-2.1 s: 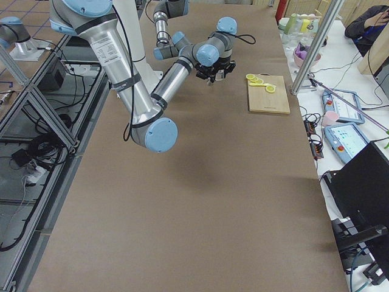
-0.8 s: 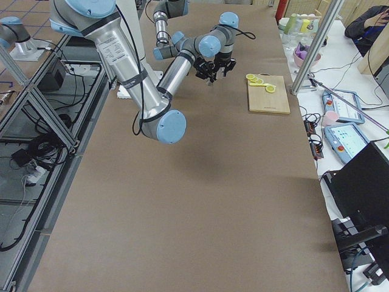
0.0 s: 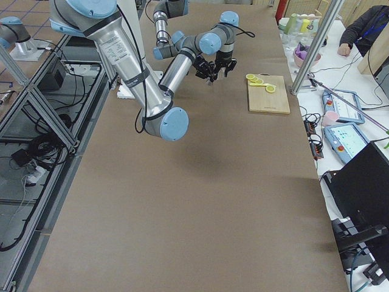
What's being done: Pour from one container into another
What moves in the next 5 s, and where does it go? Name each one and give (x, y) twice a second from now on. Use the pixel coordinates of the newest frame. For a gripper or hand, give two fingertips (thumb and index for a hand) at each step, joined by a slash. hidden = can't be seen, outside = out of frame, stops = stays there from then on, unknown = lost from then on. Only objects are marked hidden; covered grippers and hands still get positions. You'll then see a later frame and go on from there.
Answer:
steel jigger: (211, 78) (210, 77) (209, 77) (209, 77) (209, 77) (209, 76) (209, 74) (209, 66) (210, 56) (213, 46) (216, 36)
hand on the right: (348, 52)/(345, 56) (349, 51)/(346, 55) (349, 51)/(347, 55) (349, 51)/(347, 54) (352, 48)/(350, 52) (358, 43)/(356, 47) (365, 37)/(364, 40) (376, 25)/(378, 22) (385, 16)/(387, 9) stops
robot's left gripper: (216, 79)/(214, 81) (215, 78)/(213, 80) (215, 78)/(213, 80) (215, 78)/(213, 80) (215, 78)/(212, 80) (215, 78)/(212, 80) (215, 78)/(212, 80) (214, 69)/(212, 70) (215, 58)/(213, 60) (217, 47)/(216, 48) (219, 38)/(217, 40)
robot's right gripper: (216, 78)/(225, 76) (216, 78)/(224, 76) (216, 78)/(224, 76) (215, 78)/(223, 76) (212, 76)/(220, 74) (212, 77)/(220, 75) (216, 82)/(225, 81) (220, 93)/(229, 91) (223, 108)/(232, 106) (221, 125)/(230, 123) (218, 141)/(227, 139)

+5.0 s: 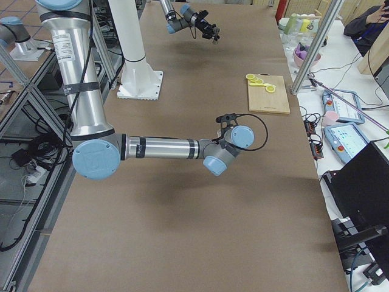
steel jigger: (216, 36) (217, 32) (218, 27) (219, 23) (217, 25) (215, 27) (213, 29) (213, 31) (213, 32) stops
robot's left gripper: (219, 39)/(217, 40) (223, 32)/(221, 33) (222, 27)/(221, 29) (222, 25)/(221, 27) (219, 26)/(218, 27) (216, 29)/(216, 31) (216, 31)/(216, 32) (216, 32)/(216, 34) (215, 33)/(215, 35) stops
robot's right gripper: (218, 140)/(228, 138) (215, 144)/(224, 142) (210, 146)/(218, 143) (205, 146)/(214, 143) (204, 147)/(212, 144) (203, 148)/(211, 146) (203, 149)/(211, 146) (204, 149)/(212, 146) (203, 149)/(212, 146) (201, 149)/(216, 145) (202, 147)/(216, 143)

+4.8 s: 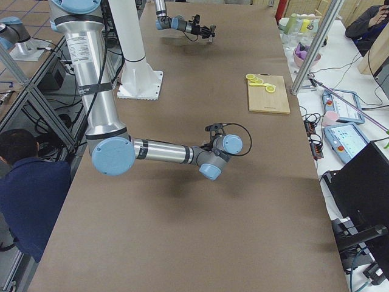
robot's left gripper: (214, 35)/(214, 36) (214, 36)/(214, 37) (212, 33)/(212, 39) (209, 29)/(208, 36) (206, 24)/(205, 30) (205, 21)/(201, 28) (207, 24)/(203, 29) (215, 18)/(213, 23) (217, 9)/(218, 14) outside/(214, 2) outside
robot's right gripper: (202, 148)/(217, 144) (200, 146)/(215, 142) (198, 143)/(213, 139) (204, 137)/(219, 134) (216, 124)/(233, 123) (230, 110)/(248, 110) (238, 94)/(255, 100) (247, 89)/(263, 100) (249, 93)/(261, 109) (248, 121)/(260, 137) (245, 150)/(258, 166)

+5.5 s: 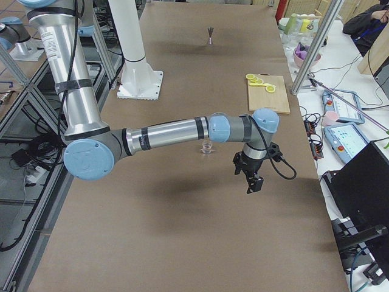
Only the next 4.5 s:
robot's right gripper: (237, 175)/(249, 192) (234, 181)/(241, 201) (238, 178)/(242, 198) (238, 178)/(239, 198) (238, 184)/(239, 204) stops

